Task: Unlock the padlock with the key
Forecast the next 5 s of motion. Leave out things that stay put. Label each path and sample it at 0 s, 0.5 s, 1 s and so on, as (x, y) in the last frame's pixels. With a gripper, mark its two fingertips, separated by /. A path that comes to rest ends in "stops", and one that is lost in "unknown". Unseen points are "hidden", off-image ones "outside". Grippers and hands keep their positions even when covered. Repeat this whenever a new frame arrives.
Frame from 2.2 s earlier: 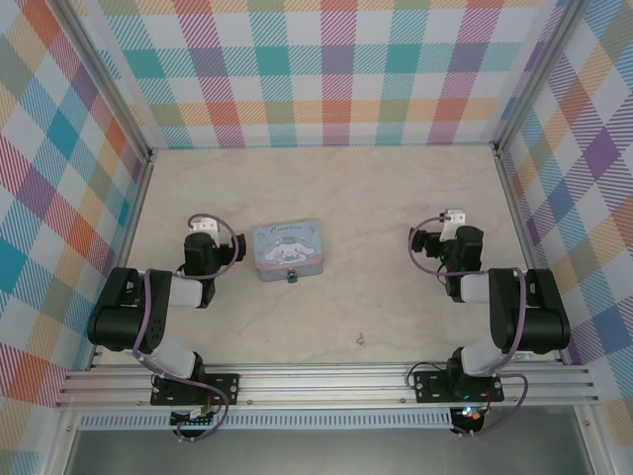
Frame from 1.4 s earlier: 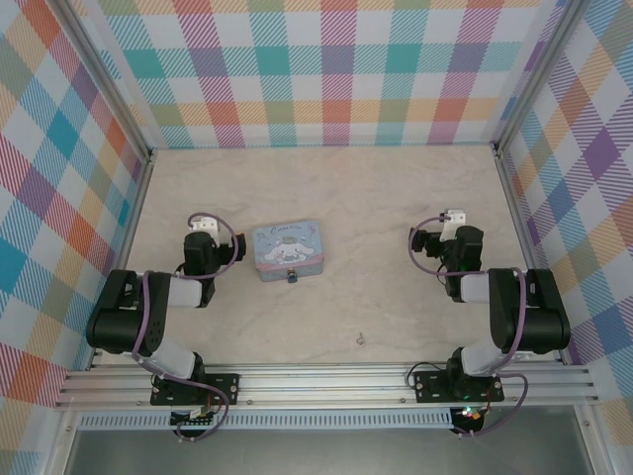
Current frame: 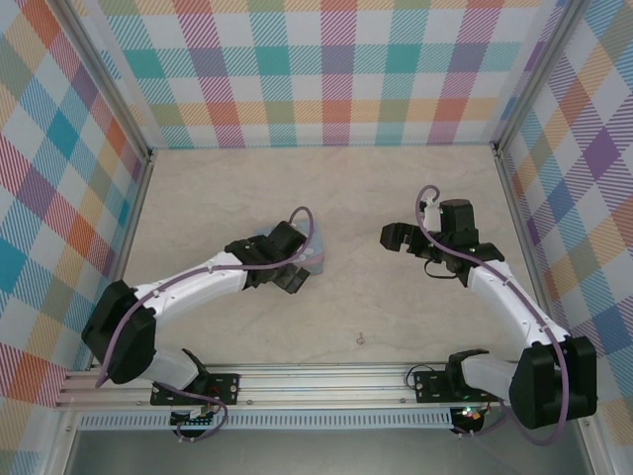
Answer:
robot's left gripper: (267, 252)/(296, 274) (280, 244)/(305, 269) (280, 226)/(307, 248) (280, 220)/(310, 238) (273, 226)/(305, 242) stops
robot's right gripper: (383, 234)/(410, 240) (378, 247)/(406, 253) (354, 301)/(376, 305) (353, 331)/(370, 332) (356, 340)/(366, 340) (357, 340)/(367, 340) (361, 339)/(368, 338) (361, 340)/(368, 340) (358, 339)/(366, 339) (349, 335)/(362, 334) (349, 330)/(361, 329)

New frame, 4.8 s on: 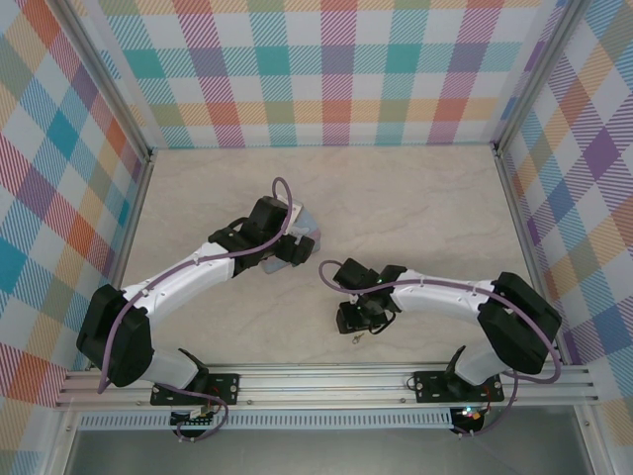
small silver key: (358, 338) hidden hidden hidden hidden hidden hidden hidden hidden hidden (308, 205)
robot's left gripper: (272, 227)/(304, 242) (272, 226)/(304, 241) (271, 226)/(303, 242) (271, 228)/(305, 239) (279, 241)/(307, 229) (309, 244)/(313, 220) (319, 236)/(315, 218) (316, 229)/(314, 221) (315, 228)/(315, 227) (313, 221)/(313, 221) (311, 192)/(312, 192)
robot's right gripper: (344, 329)/(357, 327) (352, 338)/(363, 337) (357, 340)/(363, 340) (362, 334)/(362, 334) (360, 292)/(360, 292) (330, 228)/(330, 228) (311, 226)/(311, 226) (312, 227)/(312, 227) (314, 231)/(315, 231) (322, 238)/(328, 235) (330, 225)/(338, 214)

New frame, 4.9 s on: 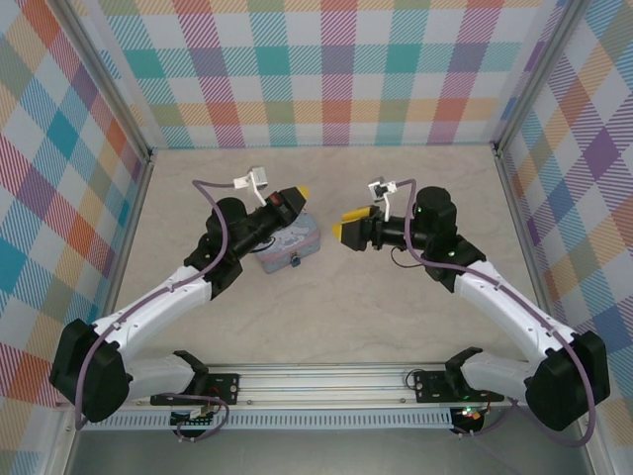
light blue cartoon tin box: (286, 238) (286, 238) (286, 238) (286, 238) (286, 238) (286, 238) (286, 238) (286, 238) (286, 238) (289, 238) (303, 234)
small silver key: (306, 206) (318, 204) (322, 202) (325, 201) (325, 201) (327, 211) (335, 233) (342, 249) stops
robot's left gripper: (307, 190)/(307, 190) (322, 185)/(322, 185) (325, 184)/(325, 184) (327, 185)/(327, 185) (327, 184)/(327, 184) (312, 184)/(321, 186) (294, 206)/(310, 215) (251, 256)/(283, 250) (238, 254)/(265, 237) (252, 242)/(271, 231) (270, 234)/(288, 229)
robot's right gripper: (333, 227)/(343, 218) (327, 217)/(330, 208) (321, 215)/(322, 210) (320, 208)/(321, 205) (319, 204)/(319, 204) (326, 215)/(326, 215) (334, 236)/(335, 236) (345, 254)/(345, 254) stops

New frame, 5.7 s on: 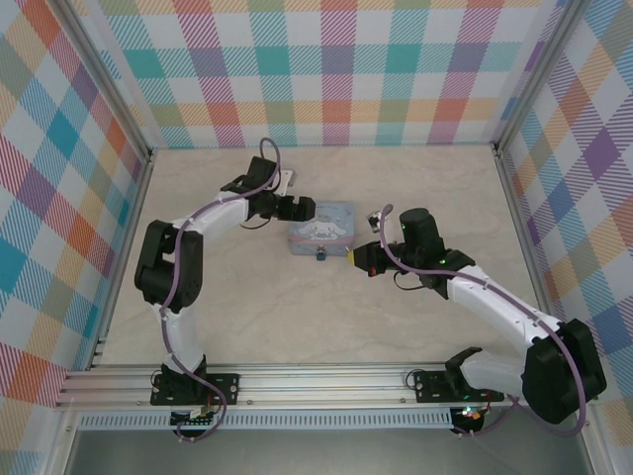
small silver key: (348, 251) (349, 236) (335, 209) (334, 207) (335, 212) stops
robot's left gripper: (284, 210)/(311, 212) (293, 249)/(317, 254) (307, 255)/(331, 258) (308, 255)/(331, 258) (304, 253)/(328, 255) (311, 250)/(330, 253) (317, 252)/(333, 252) (319, 253)/(332, 250) stops
robot's right gripper: (350, 255)/(351, 255) (351, 239)/(351, 239) (336, 211)/(336, 211) (335, 212)/(335, 212) (335, 218)/(335, 218) stops

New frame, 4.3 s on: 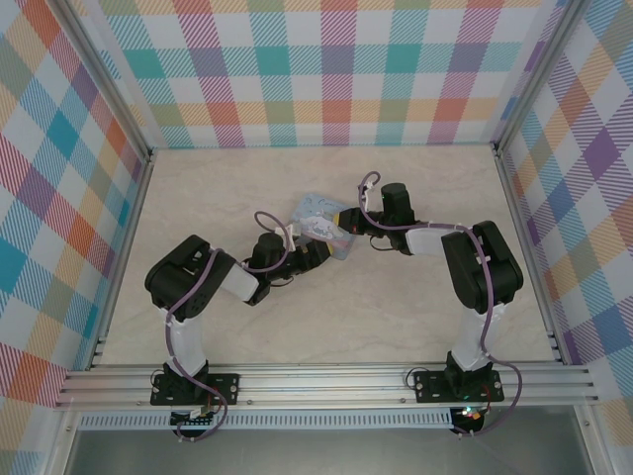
small silver key: (335, 216) (334, 216) (333, 217) (333, 217) (333, 217) (332, 218) (332, 218) (335, 224) (343, 240) (347, 254) (346, 265)
robot's left gripper: (321, 255)/(332, 249) (322, 254)/(331, 248) (322, 254)/(328, 250) (321, 252)/(325, 249) (321, 253)/(324, 251) (321, 252)/(324, 250) (322, 252)/(324, 249) (322, 251)/(325, 249) (325, 254)/(326, 252) (329, 256)/(330, 255) (335, 252)/(337, 251)
robot's right gripper: (335, 220)/(335, 220) (334, 220)/(334, 220) (333, 221)/(333, 221) (333, 221)/(333, 221) (332, 221)/(332, 221) (332, 222)/(332, 222) (331, 222)/(331, 222) (331, 222)/(331, 222) (345, 225)/(345, 225) (346, 261)/(346, 261) (345, 274)/(345, 274)

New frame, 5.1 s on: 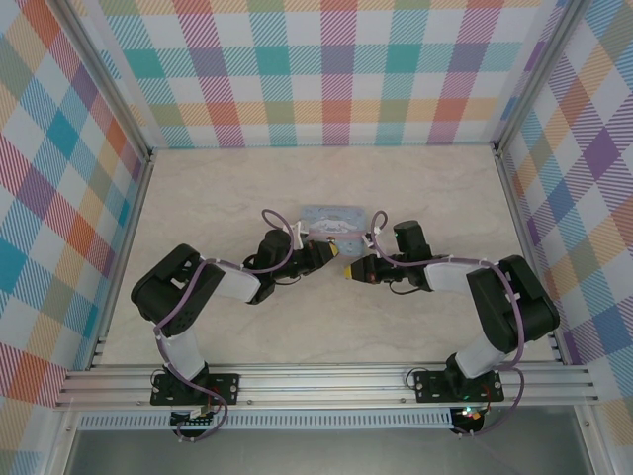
small blue padlock: (332, 245) (334, 246) (331, 245) (328, 243) (328, 243) (328, 243) (328, 243) (328, 241) (327, 244) (322, 250) (318, 255)
small silver key: (345, 267) (345, 258) (347, 250) (350, 249) (342, 258) (338, 256) (336, 255) (337, 255) (337, 253) (337, 247) (336, 240)
robot's left gripper: (335, 252)/(336, 251) (337, 253)/(338, 252) (333, 251)/(334, 251) (330, 250)/(331, 250) (330, 250)/(331, 249) (331, 251)/(333, 250) (332, 251)/(333, 250) (332, 248)/(333, 247) (330, 253)/(331, 252) (323, 259)/(325, 259) (319, 260)/(321, 260)
robot's right gripper: (345, 274)/(345, 274) (347, 267)/(347, 267) (351, 252)/(351, 252) (352, 252)/(352, 252) (344, 267)/(344, 267) (338, 262)/(338, 262) (338, 261)/(338, 261) (338, 259)/(338, 259) (340, 265)/(340, 265) (337, 249)/(338, 249) (340, 246)/(340, 246)

